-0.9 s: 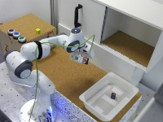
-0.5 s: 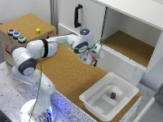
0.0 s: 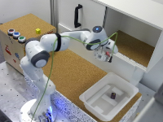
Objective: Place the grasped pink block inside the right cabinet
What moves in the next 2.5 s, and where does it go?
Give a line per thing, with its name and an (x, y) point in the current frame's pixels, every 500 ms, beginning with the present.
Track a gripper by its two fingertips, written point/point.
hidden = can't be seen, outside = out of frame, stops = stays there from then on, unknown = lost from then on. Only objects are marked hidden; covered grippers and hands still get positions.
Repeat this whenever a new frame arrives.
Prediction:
pink block: (107, 54) (116, 48) (118, 48) (120, 48) stops
gripper: (110, 53)/(106, 52) (118, 47)/(114, 47) (122, 47)/(118, 46) (123, 48)/(115, 46) (121, 48)/(112, 46) (111, 52)/(102, 49)

